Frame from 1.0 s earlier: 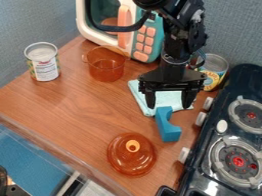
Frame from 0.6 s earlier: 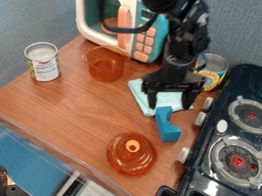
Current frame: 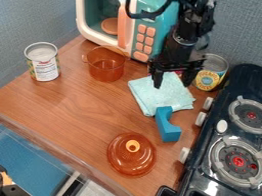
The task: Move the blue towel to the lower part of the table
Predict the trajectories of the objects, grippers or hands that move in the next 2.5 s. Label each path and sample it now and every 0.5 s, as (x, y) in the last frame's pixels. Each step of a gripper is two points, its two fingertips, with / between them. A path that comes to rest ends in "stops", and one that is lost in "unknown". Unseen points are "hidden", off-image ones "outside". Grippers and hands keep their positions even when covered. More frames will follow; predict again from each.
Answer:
light blue towel: (161, 93) (161, 93) (160, 93) (142, 97) (114, 115) (91, 131)
black robot gripper: (157, 88)/(186, 86) (148, 95)/(173, 92) (146, 96)/(169, 93) (128, 99)/(151, 94) (98, 117)/(124, 110) (74, 137)/(101, 126)

